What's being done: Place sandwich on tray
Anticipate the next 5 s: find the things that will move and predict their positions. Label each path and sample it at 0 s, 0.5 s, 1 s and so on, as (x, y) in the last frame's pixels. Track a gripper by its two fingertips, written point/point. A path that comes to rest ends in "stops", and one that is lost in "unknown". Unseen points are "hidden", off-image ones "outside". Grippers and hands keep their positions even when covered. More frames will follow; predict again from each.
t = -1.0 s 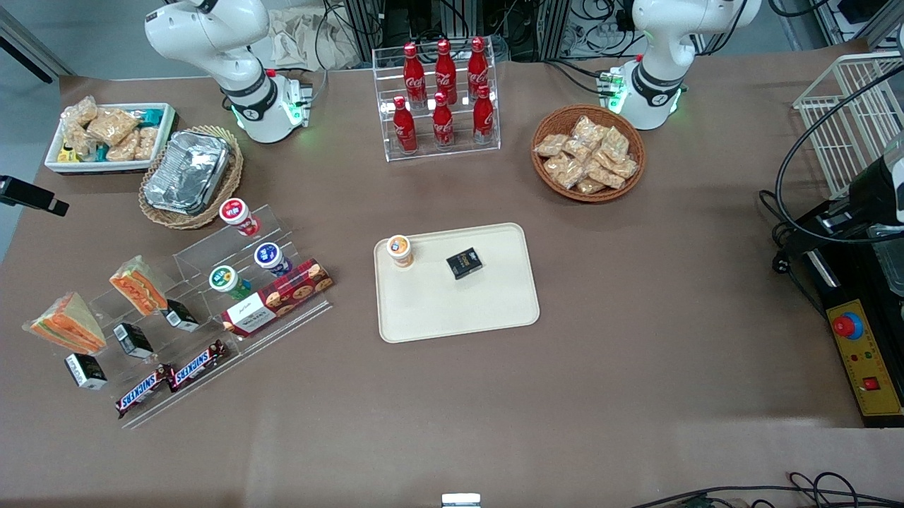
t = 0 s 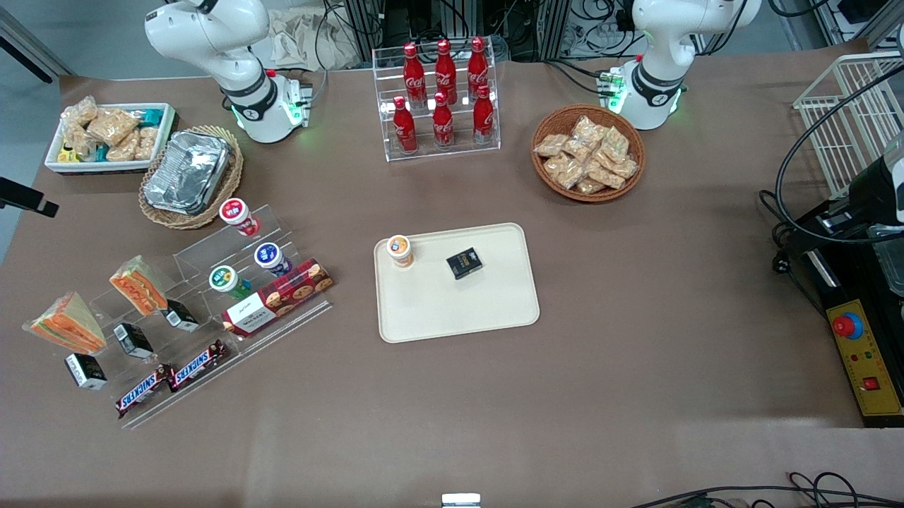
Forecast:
wrapped triangular sandwich: (68, 325) (68, 325) (68, 325) (68, 325) (68, 325) (68, 325) (75, 324) (145, 316) (266, 306) (373, 309) (428, 305)
gripper: (10, 204)/(56, 212) outside/(3, 233) outside/(37, 278) (24, 321)/(70, 304) (37, 332)/(81, 314) (60, 328)/(80, 320) (68, 327)/(78, 322) (117, 314)/(127, 305) (250, 308)/(256, 298) (370, 311)/(373, 303) (434, 306)/(435, 299)

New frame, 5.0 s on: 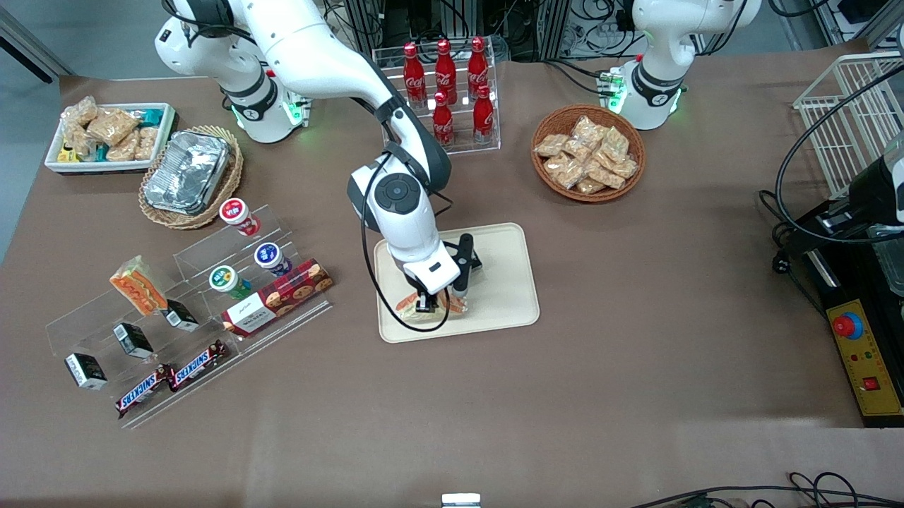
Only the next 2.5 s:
gripper: (434, 307)/(436, 300) (447, 312)/(448, 305) (445, 317)/(447, 306) (431, 331)/(440, 296) (288, 337)/(320, 297) (103, 335)/(155, 305)

